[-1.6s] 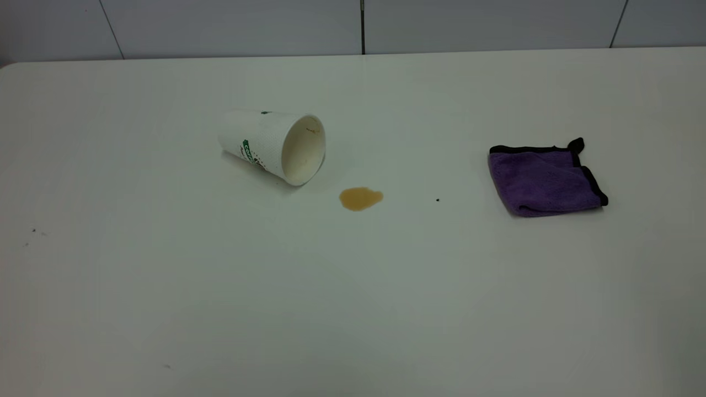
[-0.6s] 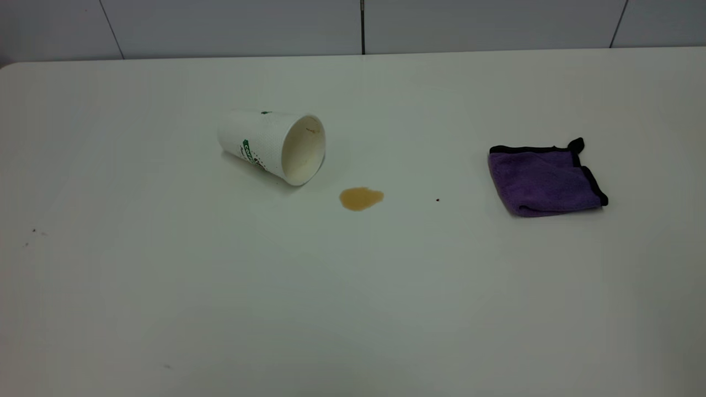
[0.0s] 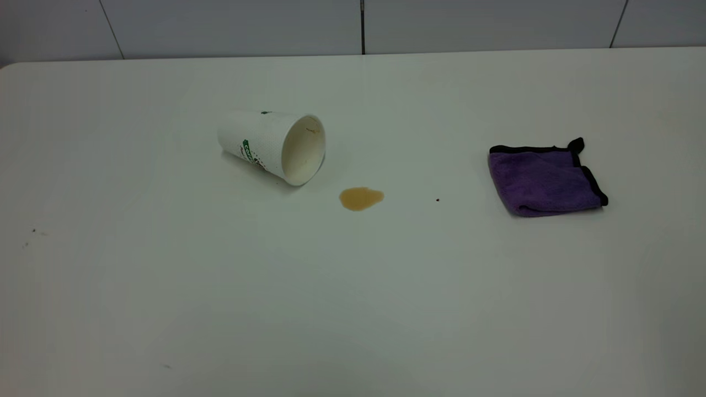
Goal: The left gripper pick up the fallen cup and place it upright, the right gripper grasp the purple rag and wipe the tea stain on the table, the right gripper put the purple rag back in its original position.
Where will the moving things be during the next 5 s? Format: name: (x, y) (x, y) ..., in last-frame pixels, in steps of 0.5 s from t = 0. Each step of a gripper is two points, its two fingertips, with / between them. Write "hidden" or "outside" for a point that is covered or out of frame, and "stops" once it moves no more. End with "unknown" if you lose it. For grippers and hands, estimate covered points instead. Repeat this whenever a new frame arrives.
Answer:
robot's left gripper: outside outside outside (102, 42)/(143, 55) (285, 86)/(317, 106) (280, 75)/(312, 97) (282, 96)/(313, 117) (286, 92)/(316, 113) (280, 116)/(309, 137) (267, 106)/(296, 128) (251, 112)/(278, 135)

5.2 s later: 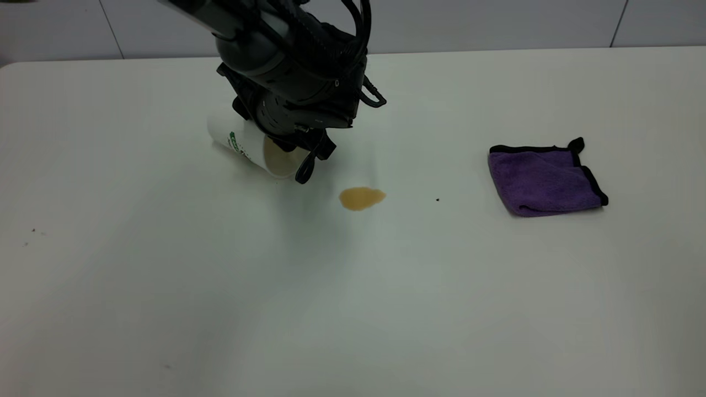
white paper cup: (259, 140) (241, 114) (232, 96) (247, 111) (252, 137) stops
robot's left gripper: (249, 108)/(273, 129) (236, 81)/(237, 81) (216, 71)/(216, 71) (230, 99)/(230, 99) (234, 118)/(235, 119) (223, 81)/(246, 92) outside outside outside stops

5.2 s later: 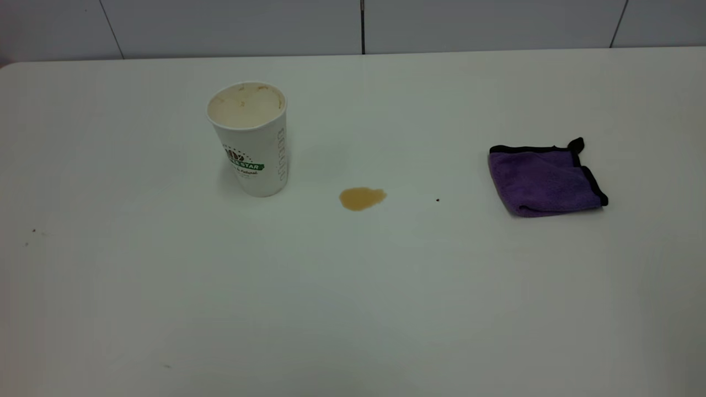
purple rag with black trim: (546, 180) (546, 180) (546, 180) (546, 180) (546, 180) (546, 180) (546, 180) (546, 180) (545, 181) (501, 184) (438, 189)
robot's right gripper: outside outside outside outside outside (698, 86)/outside (547, 145)/(588, 125) (520, 151)/(553, 135) (527, 176)/(543, 167) (503, 172)/(505, 171) (428, 175)/(429, 174)

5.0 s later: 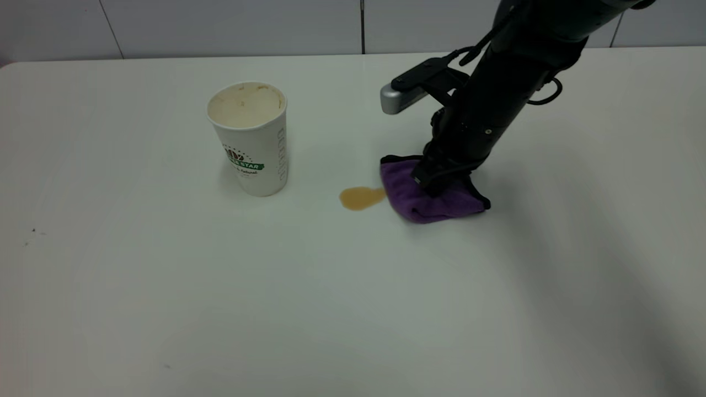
purple rag with black trim: (432, 190) (401, 217) (370, 245) (412, 212) (490, 184) (536, 180) (545, 179) stops
robot's right gripper: (423, 172)/(425, 171) (386, 168)/(388, 167) (341, 220)/(343, 219) (381, 210)/(383, 209) (473, 177)/(475, 175) (525, 174)/(529, 172) (503, 180)/(531, 167) (502, 82)/(537, 68) outside outside outside

